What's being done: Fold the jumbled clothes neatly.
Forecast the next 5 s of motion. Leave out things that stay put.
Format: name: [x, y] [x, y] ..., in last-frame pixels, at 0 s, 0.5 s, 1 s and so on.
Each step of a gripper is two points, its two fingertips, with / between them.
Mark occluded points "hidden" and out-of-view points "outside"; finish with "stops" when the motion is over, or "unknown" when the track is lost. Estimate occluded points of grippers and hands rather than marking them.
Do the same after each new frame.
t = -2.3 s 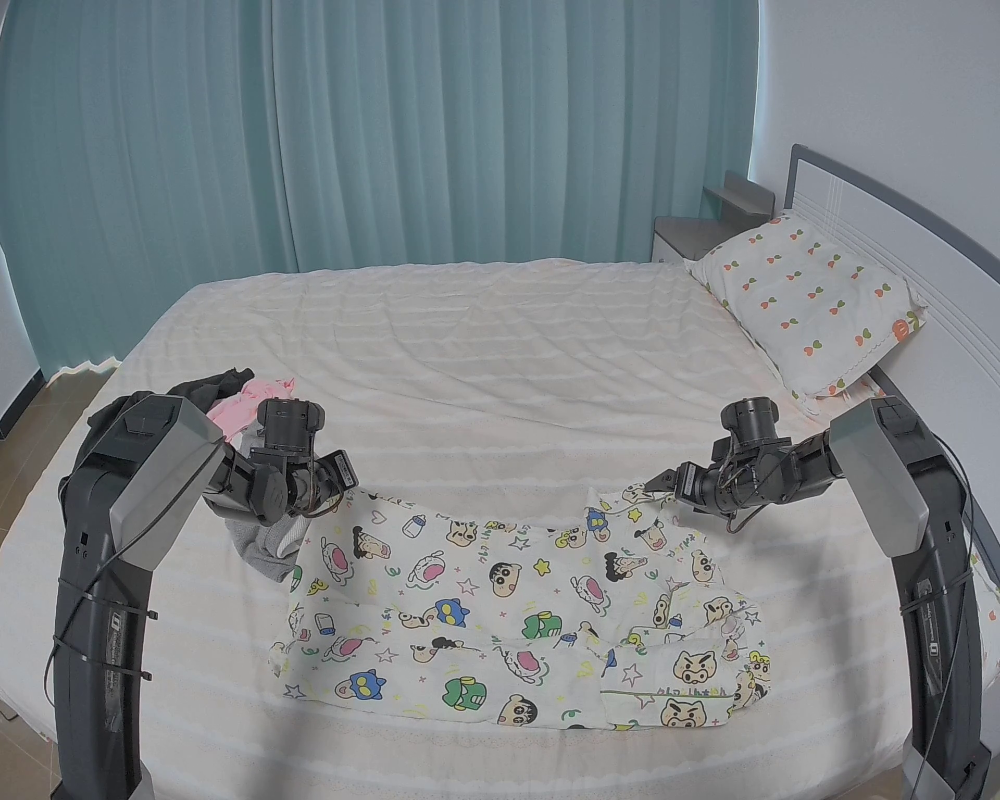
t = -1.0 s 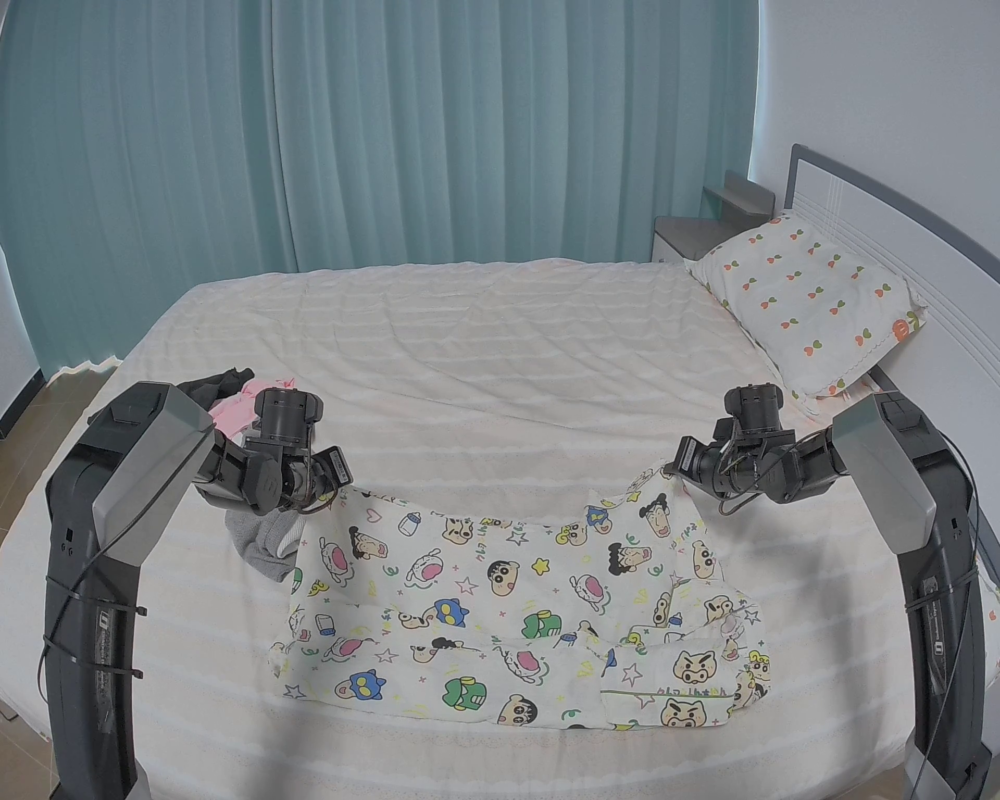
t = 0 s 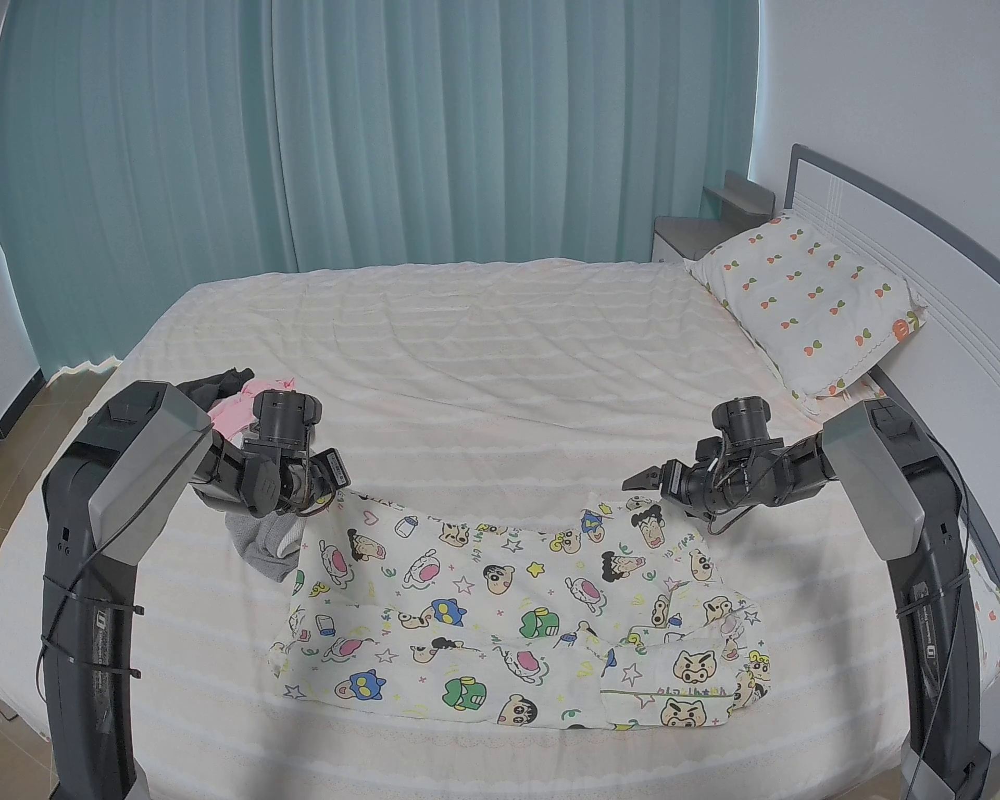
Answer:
white cartoon-print garment: [517, 612] [517, 614] [517, 611] [517, 608] [517, 605] [518, 617] [519, 635] [520, 644] stops
robot's left gripper: [324, 483]/[326, 482] [326, 488]/[328, 487] [324, 484]/[326, 483] [315, 470]/[317, 469] [312, 478]/[315, 476] [307, 498]/[310, 496] [300, 550]/[303, 549] [305, 581]/[308, 580] [308, 593]/[311, 592] [275, 621]/[338, 603] [258, 619]/[320, 595]
robot's right gripper: [621, 492]/[661, 514] [636, 503]/[638, 504] [657, 483]/[659, 484] [665, 468]/[667, 469] [671, 476]/[673, 478] [683, 516]/[685, 517] [688, 573]/[690, 573] [686, 611]/[688, 611] [684, 638]/[687, 637] [677, 637]/[727, 633] [726, 580]/[773, 586]

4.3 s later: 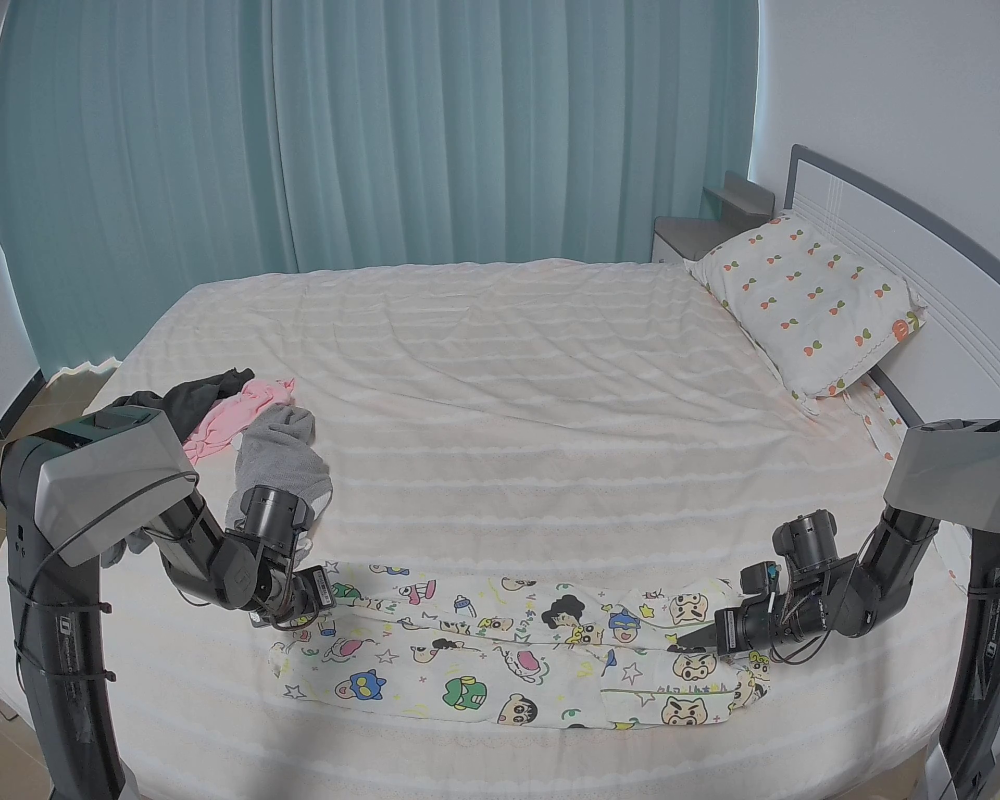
robot's left gripper: [289, 611]/[329, 600] [268, 627]/[331, 608] [266, 611]/[316, 568] [292, 599]/[322, 544] [293, 640]/[324, 588] [292, 646]/[326, 595] [305, 641]/[346, 594] [299, 652]/[348, 603] [304, 618]/[349, 563] [307, 627]/[352, 575] [324, 615]/[331, 606]
robot's right gripper: [675, 642]/[706, 639] [708, 611]/[756, 612] [694, 544]/[742, 559] [629, 573]/[684, 586] [654, 614]/[710, 620] [669, 573]/[724, 595] [677, 515]/[712, 550] [669, 562]/[702, 595] [664, 575]/[699, 606] stops

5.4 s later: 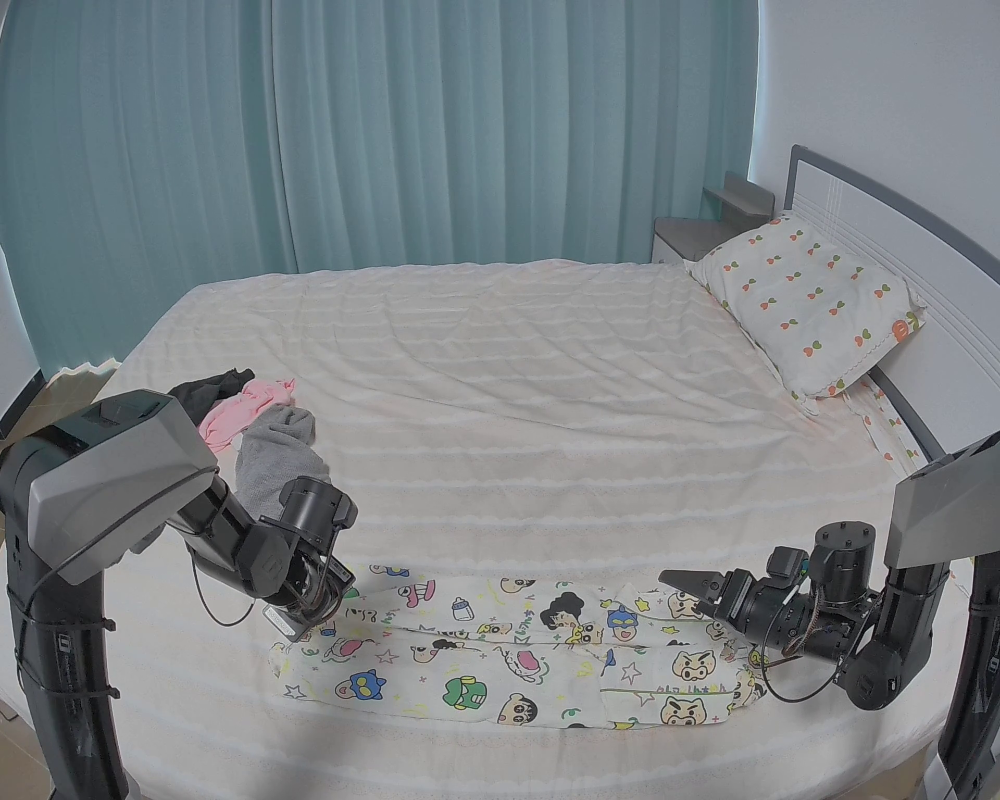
white cartoon-print garment: [520, 645] [519, 644] [512, 638] [515, 641] [518, 645] [519, 645] [519, 645] [519, 645] [519, 644] [520, 614] [520, 613]
robot's left gripper: [321, 601]/[323, 598] [329, 550]/[332, 548] [337, 514]/[340, 513] [327, 560]/[329, 559] [323, 601]/[326, 600] [321, 628]/[324, 627] [296, 639]/[349, 615] [281, 608]/[343, 571] [280, 614]/[341, 570] [291, 620]/[350, 575] [314, 623]/[364, 572]
robot's right gripper: [664, 575]/[699, 605] [664, 574]/[699, 604] [665, 572]/[700, 602] [665, 571]/[700, 602] [665, 571]/[700, 602] [665, 572]/[700, 602] [666, 574]/[701, 604] [667, 575]/[702, 606] [667, 575]/[702, 606] [677, 564]/[711, 595] [630, 590]/[673, 615]

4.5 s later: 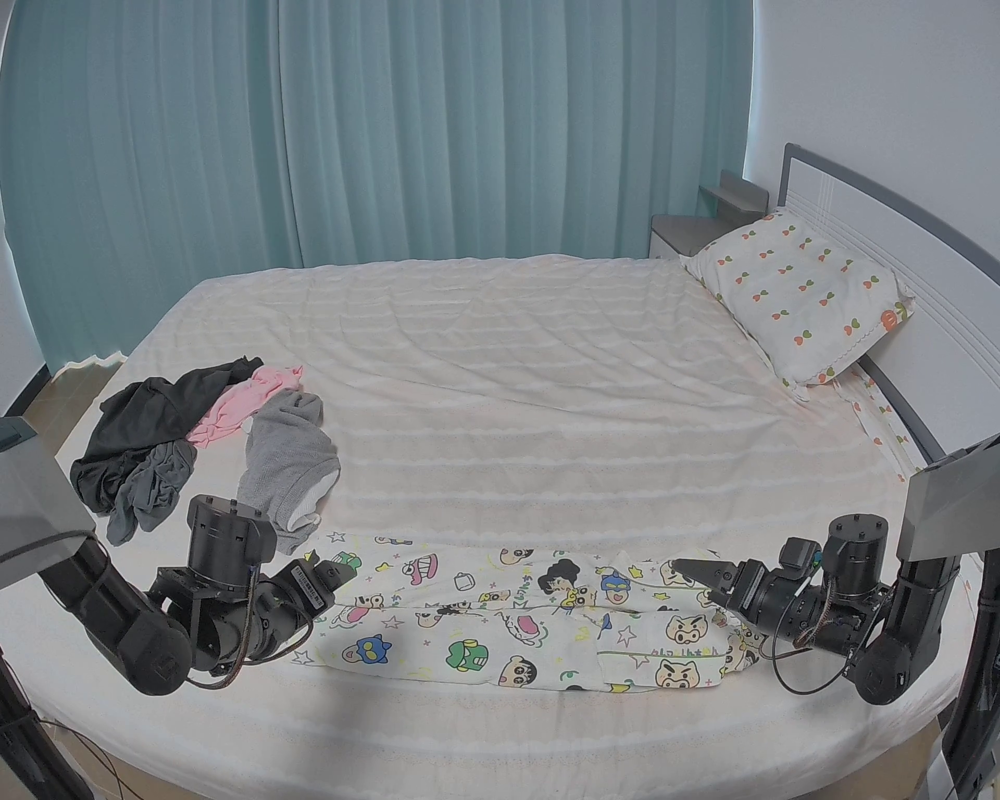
white cartoon-print garment: [520, 614] [520, 613] [520, 613] [520, 612] [530, 613] [565, 615] [586, 619] [587, 622] [587, 622] [585, 623] [567, 620]
robot's left gripper: [291, 620]/[350, 575] [314, 623]/[364, 572] [321, 636]/[369, 587] [324, 631]/[371, 581] [328, 627]/[372, 577] [325, 625]/[376, 585] [319, 623]/[384, 612] [343, 603]/[407, 599] [365, 607]/[412, 606] [381, 608]/[385, 607] [355, 589]/[359, 589]
robot's right gripper: [677, 564]/[711, 595] [630, 590]/[673, 615] [646, 594]/[692, 614] [667, 544]/[708, 576] [697, 522]/[726, 562] [692, 536]/[722, 575] [685, 544]/[717, 582] [681, 550]/[714, 587] stops

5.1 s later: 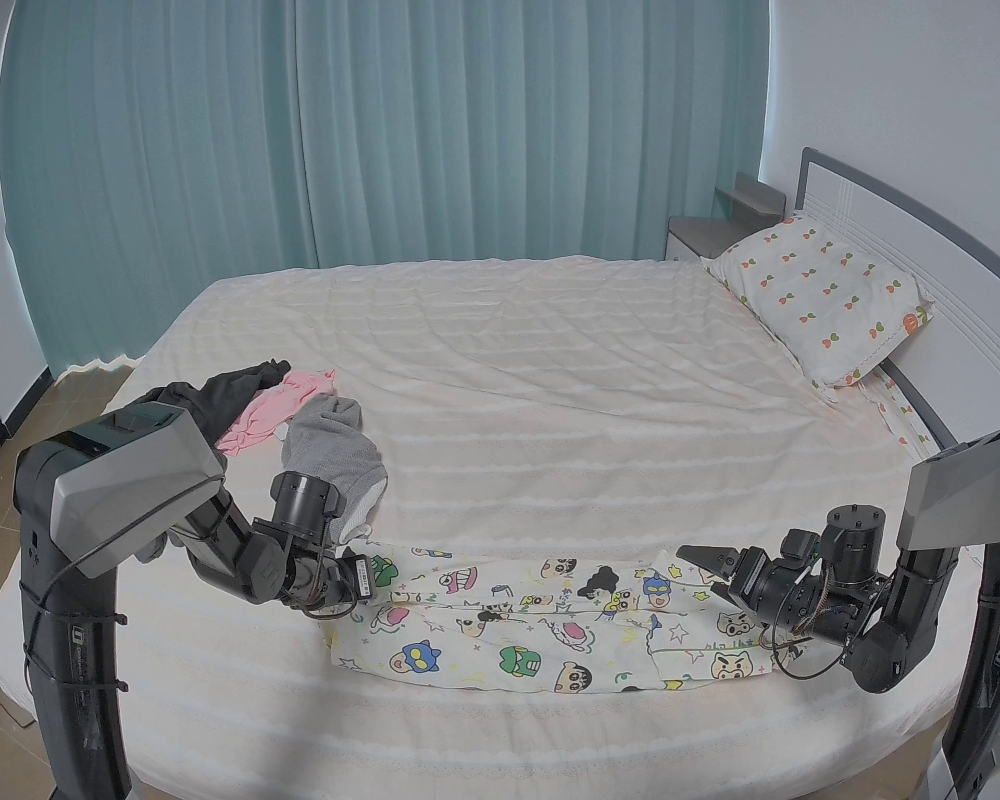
white cartoon-print garment: [562, 619] [502, 614] [451, 609] [440, 605] [455, 603] [495, 604] [509, 607] [514, 610] stops
robot's left gripper: [347, 587]/[351, 586] [292, 568]/[295, 566] [220, 545]/[223, 543] [235, 525]/[239, 523] [416, 521]/[420, 520] [515, 536]/[520, 535] [540, 542]/[545, 542] [560, 543]/[565, 543] [533, 548]/[597, 543] [489, 557]/[564, 538] [369, 585]/[435, 550]

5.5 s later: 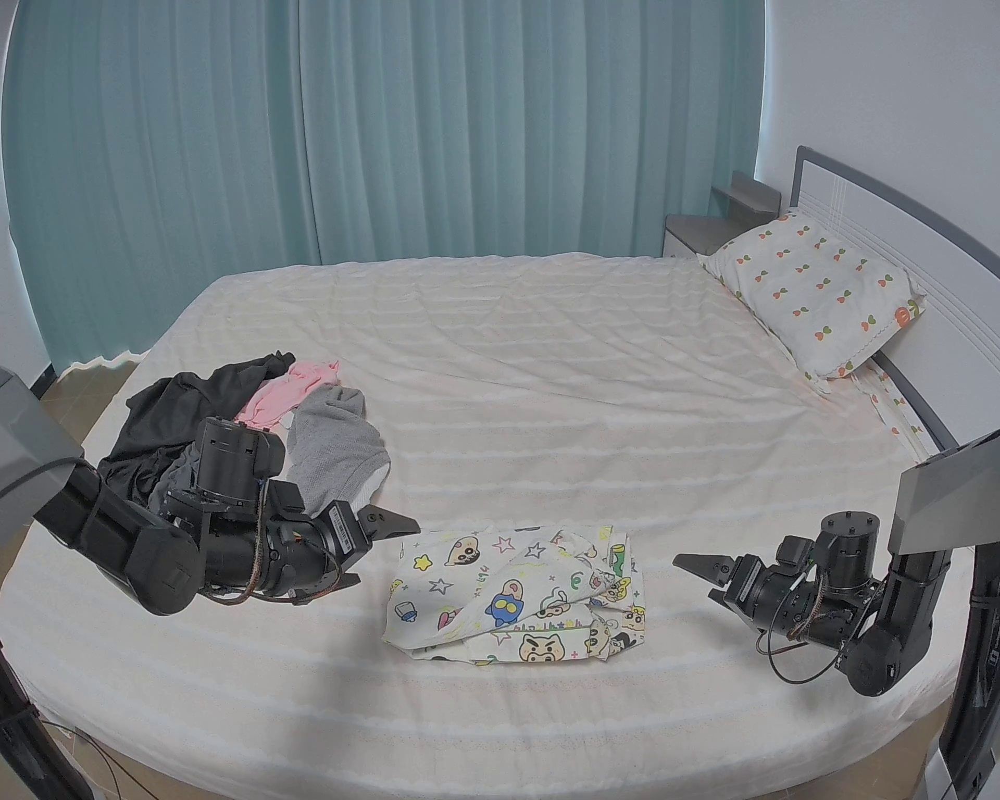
white cartoon-print garment: [517, 595] [516, 591] [562, 592] [566, 600] [569, 611] [570, 621] stops
robot's left gripper: [360, 575]/[416, 526] [361, 568]/[408, 514] [358, 570]/[403, 516] [362, 583]/[401, 527] [365, 586]/[402, 531] [366, 591]/[404, 536] stops
robot's right gripper: [678, 559]/[711, 593] [670, 545]/[707, 578] [631, 486]/[677, 516] [587, 515]/[642, 522] [575, 530]/[630, 528] [561, 548]/[618, 541] [560, 567]/[615, 559] [568, 580]/[618, 569] [605, 570]/[609, 569] [630, 598]/[633, 597] [652, 642]/[655, 640]

